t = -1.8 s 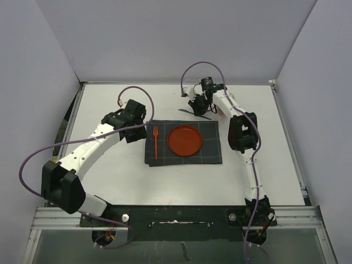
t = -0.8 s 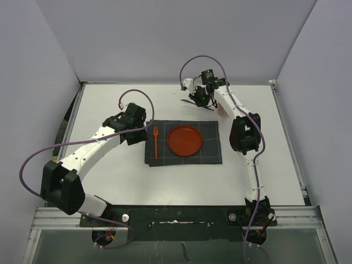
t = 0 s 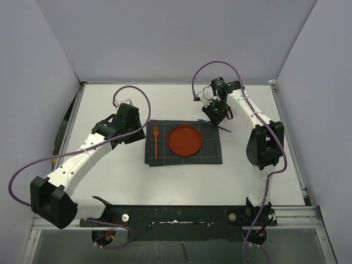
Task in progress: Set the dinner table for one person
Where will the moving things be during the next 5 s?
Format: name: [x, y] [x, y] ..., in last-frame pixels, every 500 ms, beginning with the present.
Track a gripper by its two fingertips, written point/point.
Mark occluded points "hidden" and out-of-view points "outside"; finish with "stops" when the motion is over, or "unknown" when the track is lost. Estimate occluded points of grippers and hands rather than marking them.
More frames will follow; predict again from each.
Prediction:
blue knife: [215, 126] [219, 135] [218, 137] [215, 139] [215, 145] stops
robot's left gripper: [137, 138]/[143, 136] [137, 142]/[143, 141] [136, 145]/[142, 143] [135, 148]/[141, 146] [137, 146]/[143, 144] [137, 145]/[143, 143] [137, 145]/[142, 143] [134, 145]/[140, 143] stops
robot's right gripper: [213, 127]/[214, 126] [220, 139]/[220, 139] [214, 136]/[214, 136] [213, 136]/[213, 136] [210, 148]/[211, 148] [210, 139]/[211, 137] [208, 144]/[211, 141] [207, 144]/[210, 141] stops

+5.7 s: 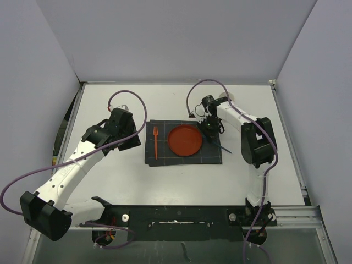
blue knife: [218, 145] [219, 147] [214, 146] stops
robot's left gripper: [133, 145]/[139, 143] [133, 145]/[139, 143] [132, 145]/[138, 143] [131, 145]/[137, 143] [133, 146]/[139, 143] [132, 147]/[138, 144] [132, 148]/[138, 145] [132, 148]/[138, 145] [134, 149]/[139, 147] [133, 150]/[139, 148] [133, 152]/[139, 150]
robot's right gripper: [209, 143]/[209, 142] [209, 143]/[210, 142] [207, 140]/[208, 140] [204, 136]/[204, 136] [211, 137]/[211, 137] [211, 138]/[211, 138] [204, 140]/[213, 140] [208, 131]/[208, 131] [209, 137]/[209, 137] [214, 148]/[214, 148] [216, 157]/[216, 157]

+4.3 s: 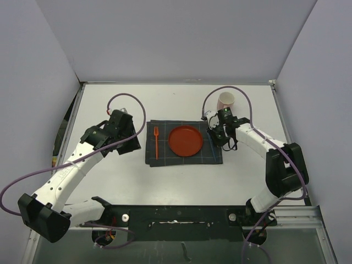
robot's left gripper: [134, 149]/[139, 147] [133, 152]/[139, 150] [133, 153]/[138, 151] [132, 154]/[138, 152] [133, 152]/[139, 150] [139, 146]/[143, 145] [143, 148]/[147, 148] [145, 153]/[149, 152] stops
robot's right gripper: [213, 147]/[213, 147] [215, 157]/[215, 157] [216, 158]/[216, 158] [212, 159]/[212, 159] [211, 156]/[211, 156] [211, 126]/[211, 126] [209, 126]/[209, 126] [201, 119]/[201, 119] [197, 123]/[197, 123] [198, 129]/[198, 129] [198, 131]/[198, 131]

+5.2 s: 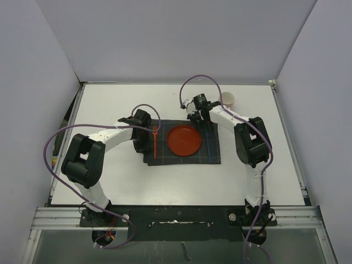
robot's left gripper: [147, 153]/[150, 152] [146, 152]/[149, 151] [145, 152]/[149, 151] [145, 152]/[148, 151] [144, 153]/[148, 152] [145, 153]/[148, 152] [145, 153]/[148, 152] [148, 135]/[152, 134] [156, 131]/[159, 131] [150, 141]/[153, 140] [155, 142]/[157, 141]
robot's right gripper: [198, 131]/[198, 131] [211, 118]/[211, 118] [208, 131]/[208, 131] [204, 129]/[204, 129] [204, 132]/[204, 132] [204, 133]/[204, 133] [205, 133]/[205, 133] [206, 122]/[206, 122] [208, 127]/[208, 127] stops

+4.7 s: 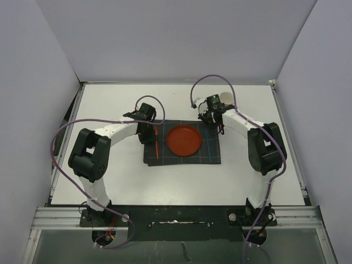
orange fork: [156, 142] [156, 142] [156, 142] [160, 142] [160, 142] [160, 142] [160, 142] [157, 146] [158, 150] [159, 153] [159, 153]
robot's left gripper: [152, 143]/[154, 142] [154, 142]/[157, 141] [156, 145]/[158, 144] [160, 144]/[160, 144] [159, 144]/[159, 144] [158, 144]/[161, 143] [160, 144]/[160, 144] [158, 148]/[158, 148] [159, 151]/[159, 151] [161, 154]/[161, 154] [160, 154]/[160, 154]

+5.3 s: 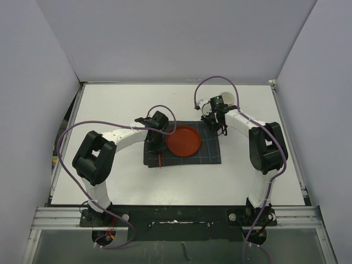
robot's left gripper: [160, 154]/[160, 154] [157, 153]/[162, 152] [147, 152]/[165, 150] [138, 148]/[156, 145] [140, 145]/[157, 142] [142, 143]/[159, 141] [142, 140]/[159, 138] [140, 141]/[157, 139] [135, 140]/[152, 138] [132, 123]/[151, 121] [104, 127]/[120, 120]
robot's right gripper: [211, 131]/[211, 131] [211, 131]/[211, 131] [211, 132]/[211, 132] [205, 132]/[205, 132] [206, 132]/[206, 132] [208, 131]/[208, 131] [210, 131]/[210, 131] [210, 131]/[210, 131] [211, 131]/[211, 131] [201, 128]/[203, 126] [168, 140]/[170, 137]

